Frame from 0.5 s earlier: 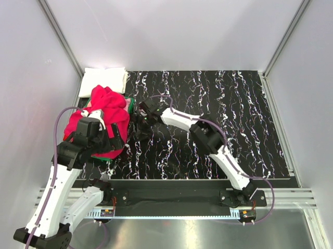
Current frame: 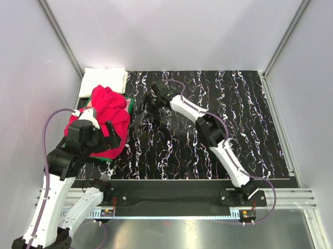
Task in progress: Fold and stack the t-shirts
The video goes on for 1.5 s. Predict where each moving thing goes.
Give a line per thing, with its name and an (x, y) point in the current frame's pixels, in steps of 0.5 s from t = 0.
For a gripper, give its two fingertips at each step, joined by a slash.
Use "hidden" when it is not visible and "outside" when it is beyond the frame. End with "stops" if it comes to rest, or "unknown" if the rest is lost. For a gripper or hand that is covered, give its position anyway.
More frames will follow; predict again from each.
red t-shirt: (99, 122) (90, 119) (73, 124) (76, 126)
green bin: (101, 129) (91, 127) (76, 130) (78, 130)
pink t-shirt: (107, 114) (94, 112) (80, 114) (81, 115)
robot's left gripper: (101, 142)/(120, 138) (99, 148)/(119, 143) (95, 149)/(115, 144) (86, 145)/(107, 139)
robot's right gripper: (136, 115)/(144, 119) (114, 118)/(119, 122) (100, 128)/(104, 131) (128, 106)/(139, 111)

